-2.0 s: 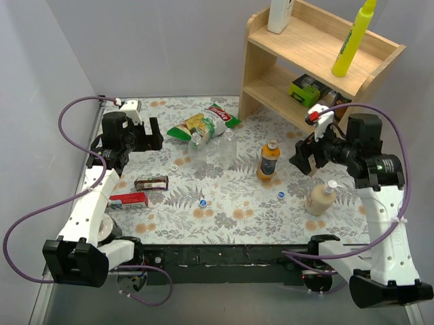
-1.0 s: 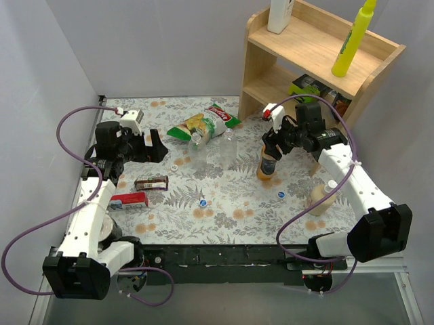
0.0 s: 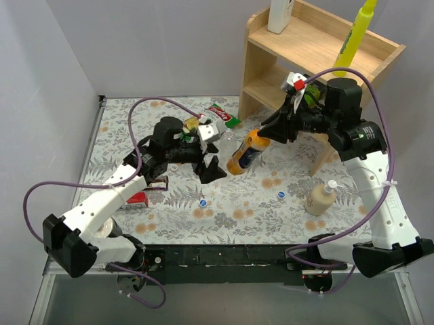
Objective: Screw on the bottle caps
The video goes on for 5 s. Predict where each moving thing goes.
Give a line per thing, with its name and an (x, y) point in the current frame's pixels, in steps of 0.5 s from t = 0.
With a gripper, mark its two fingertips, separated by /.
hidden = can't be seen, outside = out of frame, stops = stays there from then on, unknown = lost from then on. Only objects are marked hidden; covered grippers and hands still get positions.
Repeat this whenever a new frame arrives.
orange juice bottle: (248, 152) (246, 150) (246, 151) (248, 156) (259, 174) (262, 178) (259, 176) (240, 166) (224, 163) (215, 162) (186, 144)
robot's left gripper: (218, 151)/(227, 174) (237, 149)/(245, 171) (240, 148)/(248, 171) (234, 148)/(244, 170) (184, 124)/(206, 140) (129, 134)/(156, 132) (149, 143)/(173, 151) (176, 164)/(190, 180) (207, 166)/(215, 186) (216, 163)/(221, 178) (206, 158)/(211, 166)
robot's right gripper: (258, 130)/(261, 124) (253, 128)/(255, 122) (253, 129)/(255, 123) (255, 135)/(257, 129) (264, 165)/(267, 160) (260, 159)/(263, 154) (260, 161)/(263, 155) (248, 150)/(250, 144) (227, 143)/(228, 136) (218, 139)/(219, 133) (218, 138)/(221, 124)

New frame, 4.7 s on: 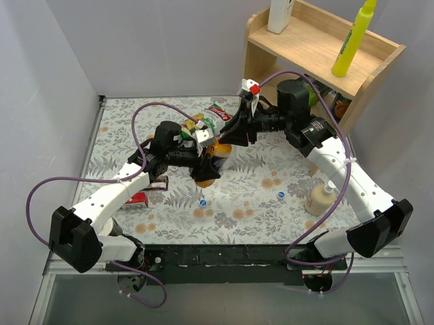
orange juice bottle: (214, 162) (162, 134) (90, 123) (95, 121) (107, 123) (110, 124) (113, 126) (129, 137) (161, 161) (184, 173) (192, 176)
white bottle cap: hidden (174, 167) (174, 167) hidden hidden hidden hidden hidden (204, 152) (214, 157) (216, 161)
clear plastic bottle: hidden (197, 152) (197, 152) hidden hidden hidden hidden (221, 144) hidden (215, 146) (215, 146)
clear plastic bottle: (229, 148) (229, 148) (229, 148) (229, 148) (229, 148) (229, 148) (235, 146) (250, 141) hidden hidden hidden
robot's left gripper: (217, 166)/(220, 175) (159, 135)/(168, 139) (89, 127)/(101, 123) (100, 124)/(112, 121) (110, 127)/(122, 126) (113, 128)/(125, 127) (115, 129)/(127, 128) (133, 140)/(144, 142) (168, 166)/(173, 175) (195, 180)/(196, 191) (199, 181)/(201, 192)
robot's right gripper: (218, 139)/(219, 132) (216, 129)/(221, 109) (176, 166)/(174, 151) (171, 178)/(171, 170) (172, 171)/(173, 165) (173, 171)/(174, 165) (170, 173)/(171, 167) (180, 176)/(181, 170) (212, 163)/(212, 154) (217, 167)/(217, 158) (217, 166)/(216, 156)

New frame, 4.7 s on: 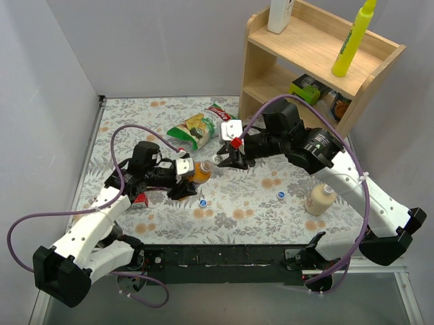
orange juice bottle: (191, 177) (193, 176) (194, 176) (194, 177) (193, 176) (193, 170) (192, 167) (192, 167) (192, 167) (194, 163) (197, 174)
white bottle cap: (217, 159) (215, 161) (214, 163) (213, 164) (210, 163) (207, 154) (205, 148) (205, 147) (205, 147) (206, 143) (217, 162)
robot's left gripper: (196, 182)/(197, 192) (200, 180)/(201, 191) (200, 178)/(202, 189) (199, 178)/(201, 188) (197, 175)/(200, 186) (196, 169)/(201, 178) (193, 168)/(199, 177) (191, 167)/(197, 176) (192, 168)/(198, 177) (195, 162)/(201, 171) (200, 177)/(202, 187)
robot's right gripper: (217, 164)/(216, 155) (216, 168)/(214, 158) (214, 169)/(213, 159) (214, 170)/(212, 161) (211, 168)/(210, 159) (208, 158)/(209, 150) (205, 152)/(207, 145) (205, 150)/(208, 144) (205, 151)/(208, 144) (213, 177)/(216, 155) (235, 173)/(230, 152)

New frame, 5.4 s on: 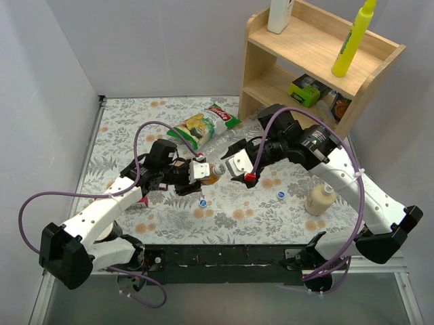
orange juice bottle: (198, 176) (198, 176) (198, 176) (198, 173) (199, 169) (203, 165) (196, 180) (178, 182) (172, 166) stops
white bottle cap: (220, 169) (220, 170) (220, 171) (217, 165) (216, 160) hidden hidden hidden hidden hidden hidden
robot's left gripper: (201, 179)/(201, 190) (202, 179)/(202, 190) (202, 179)/(202, 190) (201, 178)/(202, 189) (195, 164)/(200, 174) (199, 163)/(205, 172) (198, 190)/(201, 200) (172, 181)/(179, 187) (171, 175)/(179, 179) (174, 172)/(181, 176) (175, 173)/(182, 177)
robot's right gripper: (230, 179)/(221, 159) (225, 179)/(215, 164) (225, 179)/(216, 167) (221, 175)/(216, 166) (213, 158)/(212, 150) (202, 152)/(205, 146) (226, 148)/(228, 142) (233, 187)/(234, 181) (232, 200)/(233, 193) (234, 199)/(235, 184) (237, 204)/(231, 190)

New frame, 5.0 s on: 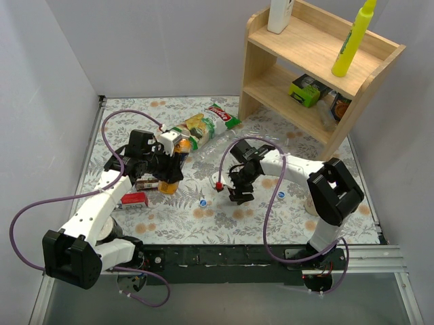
orange juice bottle: (175, 165) (175, 165) (175, 165) (175, 165) (181, 170) (191, 177) (196, 177) (195, 176) (193, 171) (190, 167) (190, 167)
white bottle cap: hidden hidden hidden hidden hidden (221, 162) (216, 168) (214, 166) (209, 159) (202, 149) (201, 147)
robot's left gripper: (175, 173)/(182, 177) (175, 174)/(182, 178) (175, 173)/(182, 177) (175, 174)/(183, 178) (178, 180)/(184, 187) (196, 181)/(198, 192) (199, 179)/(200, 189) (198, 178)/(200, 188) (195, 170)/(199, 180) (191, 166)/(196, 174) (193, 169)/(199, 177)
robot's right gripper: (237, 204)/(231, 190) (235, 202)/(229, 191) (235, 204)/(229, 195) (235, 202)/(231, 196) (229, 190)/(226, 182) (220, 169)/(217, 160) (217, 173)/(214, 164) (217, 172)/(214, 163) (210, 165)/(208, 157) (204, 154)/(205, 147) (201, 150)/(202, 142)

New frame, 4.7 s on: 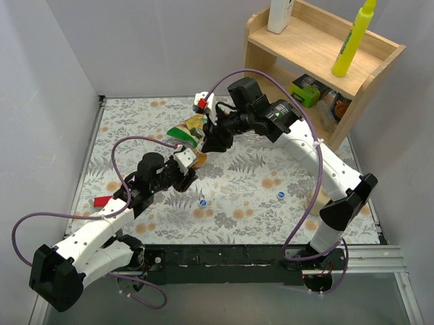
orange juice bottle: (190, 167) (190, 167) (189, 167) (191, 170) (194, 174) (196, 177) (197, 179) (199, 181) (199, 181) (197, 176) (196, 171)
white bottle cap: (201, 147) (201, 148) (201, 148) (205, 153) (208, 158) (212, 163) hidden hidden hidden (214, 162) (215, 160)
robot's left gripper: (192, 167)/(198, 175) (192, 168)/(198, 176) (189, 167)/(195, 174) (189, 170)/(195, 178) (193, 169)/(199, 177) (197, 177)/(202, 187) (200, 185)/(202, 195) (202, 184)/(203, 194) (203, 184)/(204, 194) (198, 177)/(201, 187) (190, 166)/(195, 174)
robot's right gripper: (202, 150)/(203, 143) (201, 151)/(203, 144) (202, 150)/(205, 144) (202, 152)/(205, 146) (201, 161)/(209, 144) (228, 175)/(228, 151) (229, 181)/(221, 158) (226, 185)/(217, 167) (223, 179)/(218, 170) (215, 171)/(212, 163) (217, 160)/(218, 155)

